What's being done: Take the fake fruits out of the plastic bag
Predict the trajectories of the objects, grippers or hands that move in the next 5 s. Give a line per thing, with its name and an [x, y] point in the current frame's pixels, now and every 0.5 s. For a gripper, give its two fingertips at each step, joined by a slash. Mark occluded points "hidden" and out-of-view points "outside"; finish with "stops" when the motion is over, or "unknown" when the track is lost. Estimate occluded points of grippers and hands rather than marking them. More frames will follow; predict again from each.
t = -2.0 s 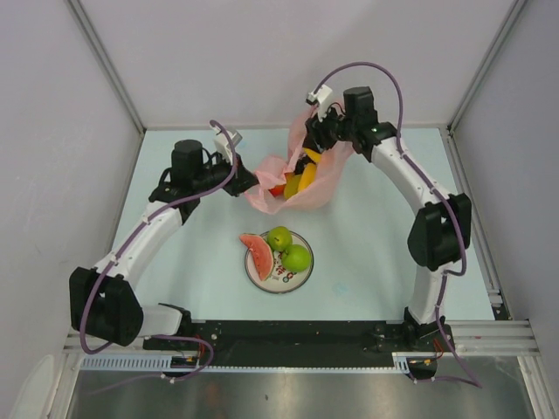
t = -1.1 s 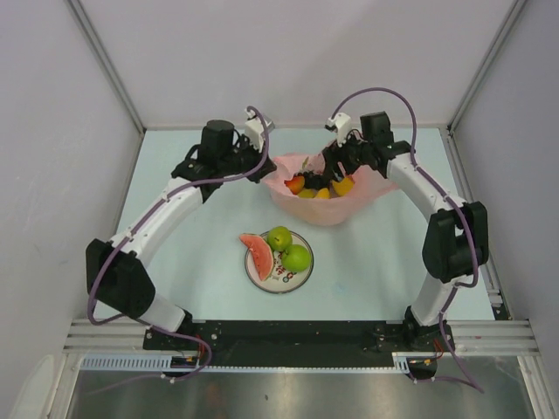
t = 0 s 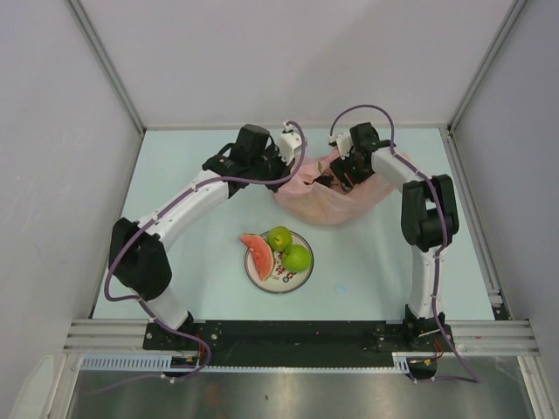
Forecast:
pink plastic bag: [332, 190] [336, 192] [336, 181] [325, 137] [337, 147] [341, 155] [336, 147] [338, 148] [341, 148] [343, 147] [349, 148]
yellow mango: hidden hidden hidden hidden hidden [354, 153] [350, 145] [349, 142] [347, 136] [329, 156] [299, 224]
dark grape bunch: [324, 181] [326, 184] [326, 182] hidden hidden [319, 146] [319, 147] stops
robot's left gripper: [291, 180]/[291, 180] [294, 180]/[294, 180] [294, 160]/[294, 160] [283, 62]/[283, 62] [295, 158]/[295, 158] [301, 151]/[301, 151] [302, 131]/[302, 131] [301, 142]/[301, 142] [300, 146]/[300, 146] stops
robot's right gripper: [345, 189]/[361, 178] [347, 200]/[363, 193] [348, 170]/[350, 169] [378, 118]/[387, 114] [375, 183]/[387, 176] [364, 162]/[375, 157] [348, 151]/[359, 147] [342, 154]/[354, 148] [347, 149]/[358, 144] [344, 171]/[353, 164] [312, 243]/[310, 226]

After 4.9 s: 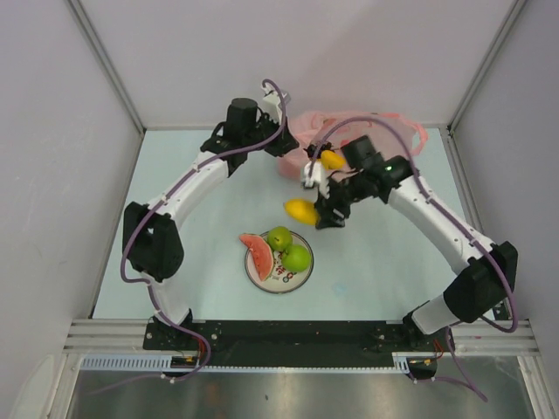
pink plastic bag: [349, 147] [349, 154] [344, 157] [344, 157] [343, 158] [342, 160] [340, 163] [333, 163] [323, 162] [330, 160] [343, 160]
yellow mango: [302, 211] [281, 287] [280, 282] hidden hidden hidden [289, 275] stops
long yellow fruit: [335, 161] [335, 161] [335, 163] [335, 163] [335, 163] hidden hidden hidden hidden [326, 156] [315, 153]
green apple: [296, 258] hidden hidden [295, 247] stops
robot's left gripper: [298, 144]/[298, 144] [289, 168]/[289, 168] [284, 174]/[284, 174] [284, 175]/[284, 175] [285, 173]/[285, 173] [289, 169]/[289, 169] [284, 184]/[284, 184] [279, 179]/[279, 179] [280, 182]/[280, 182] [281, 181]/[281, 181] [286, 165]/[286, 165]
robot's right gripper: [316, 227]/[316, 211] [302, 290]/[293, 274] [296, 281]/[288, 266] [308, 282]/[298, 265] [314, 275]/[301, 253] [340, 182]/[340, 182] [336, 195]/[336, 195] [330, 164]/[334, 161] [328, 169]/[342, 160] [339, 158]/[348, 153] [306, 165]/[312, 155]

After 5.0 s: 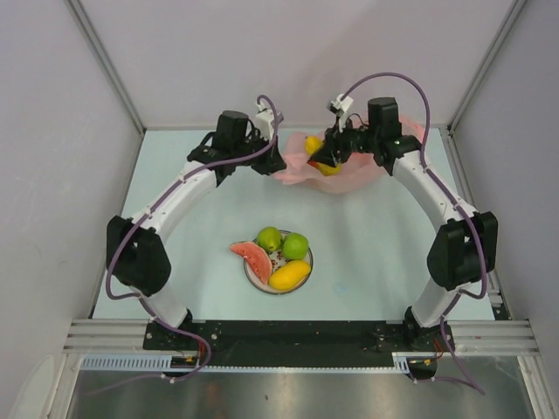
pink plastic bag: [343, 160] [345, 164] [347, 169] [341, 175] stops
long yellow fruit: [317, 148] [297, 197] [278, 246] hidden hidden hidden [239, 306] [237, 304] [237, 308] [237, 303] [237, 302]
yellow-green starfruit: [328, 167] [324, 171] [321, 176] [319, 179] stops
red-orange mango: [314, 162] [311, 168] [309, 173] [305, 173] [303, 174] [303, 174] hidden hidden hidden hidden hidden
robot's left gripper: [286, 166]/[286, 166] [296, 185]/[296, 185] [282, 192]/[282, 192] [273, 194]/[273, 194] [273, 193]/[273, 193] [273, 193]/[273, 193] [274, 201]/[274, 201] [252, 186]/[265, 191] stops
robot's right gripper: [311, 158]/[317, 148] [286, 255]/[287, 240] [288, 276]/[286, 261] [277, 272]/[273, 257] [280, 276]/[273, 251] [292, 270]/[285, 244] [296, 248]/[297, 223] [250, 305]/[242, 281] [230, 318]/[226, 305] [227, 292]/[227, 287] [230, 312]/[226, 290]

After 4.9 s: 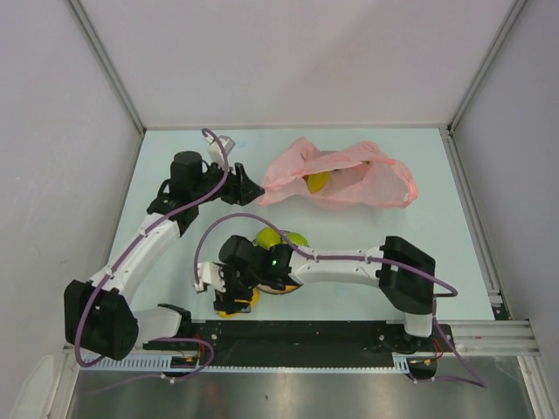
pink plastic bag: [339, 175] [339, 175] [339, 175] [339, 175] [339, 175] [338, 175] [332, 179] [325, 184] [318, 181] [315, 177] [323, 177]
long yellow fruit: [238, 303] [234, 298] [236, 275] [247, 268] [253, 273] [257, 276] stops
yellow-green starfruit: [318, 180] [318, 180] [318, 180] [318, 180] [318, 180] [318, 180] [316, 182] [314, 183] [315, 181] [317, 177] [324, 169]
robot's left gripper: [251, 186]/[264, 190] [251, 185]/[264, 189] [252, 185]/[264, 189] [252, 185]/[265, 189] [252, 186]/[265, 189] [253, 186]/[265, 190] [264, 190]/[264, 190] [261, 209]/[261, 209] [262, 198]/[262, 198] [265, 201]/[265, 201] [267, 197]/[267, 197]
robot's right gripper: [228, 312]/[224, 288] [238, 301]/[236, 287] [237, 277]/[240, 266] [251, 275]/[257, 267] [253, 279]/[263, 267] [252, 276]/[264, 261] [305, 185]/[306, 184] [329, 210]/[331, 208] [319, 176]/[336, 176] [314, 178]/[322, 180] [324, 172]/[333, 172]

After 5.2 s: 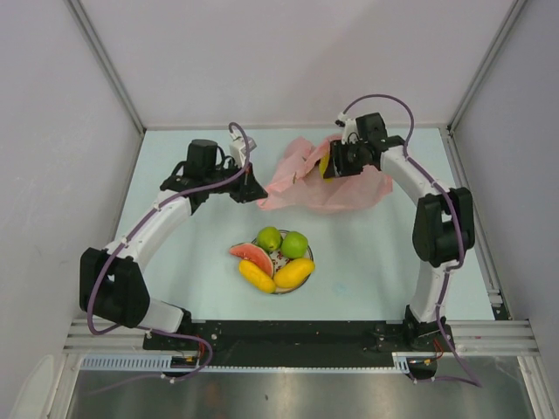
pink plastic bag: [327, 177] [326, 174] [330, 179] [323, 187] [322, 189] [322, 191] [320, 192] [317, 189] [314, 188] [314, 188] [317, 183]
yellow-green starfruit: [327, 166] [295, 229] [271, 264] [269, 263] stops
red-orange mango: hidden hidden [297, 173] [292, 177] [291, 176] [290, 176] [287, 176] [285, 176] [284, 177] [287, 177] [299, 169]
dark grape bunch: hidden hidden hidden hidden hidden hidden hidden hidden [299, 185] [300, 183] [307, 174]
robot's left gripper: [268, 194]/[268, 194] [271, 184]/[271, 184] [260, 192]/[260, 192] [252, 192]/[252, 192] [251, 192]/[251, 192] [253, 188]/[253, 188] [259, 175]/[259, 175] [260, 172]/[260, 172] [261, 165]/[261, 165] [261, 168]/[261, 168] [259, 163]/[259, 163]
robot's right gripper: [325, 177]/[334, 176] [296, 248]/[299, 238] [286, 278]/[284, 266] [284, 273]/[282, 261] [285, 278]/[282, 260] [293, 232]/[294, 221] [306, 192]/[307, 190] [293, 184]/[296, 172] [286, 188]/[289, 168] [288, 187]/[290, 175] [298, 173]/[302, 159]

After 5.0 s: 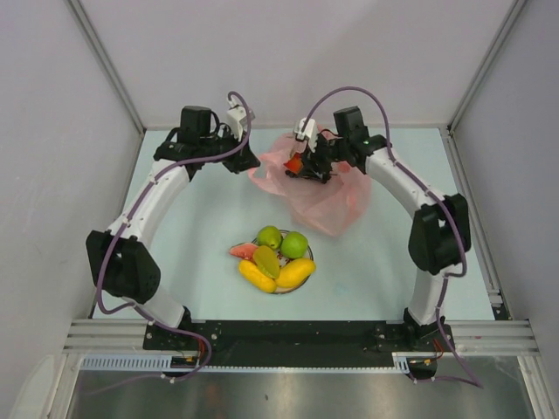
red-orange mango: [298, 164] [308, 218] [295, 249] [291, 250] [290, 254] [290, 258] [290, 259] [292, 257] [293, 254] [290, 261] [289, 262]
robot's left gripper: [259, 163]/[259, 163] [261, 164]/[261, 164] [253, 174]/[253, 174] [251, 181]/[251, 181] [251, 183]/[251, 183] [249, 191]/[249, 191] stops
robot's right gripper: [298, 173]/[302, 159] [317, 229]/[315, 212] [294, 256]/[301, 245] [286, 253]/[297, 245] [284, 256]/[296, 248] [282, 264]/[295, 256] [283, 270]/[301, 259] [287, 264]/[299, 258] [288, 256]/[300, 251] [279, 262]/[304, 254] [286, 236]/[304, 225]

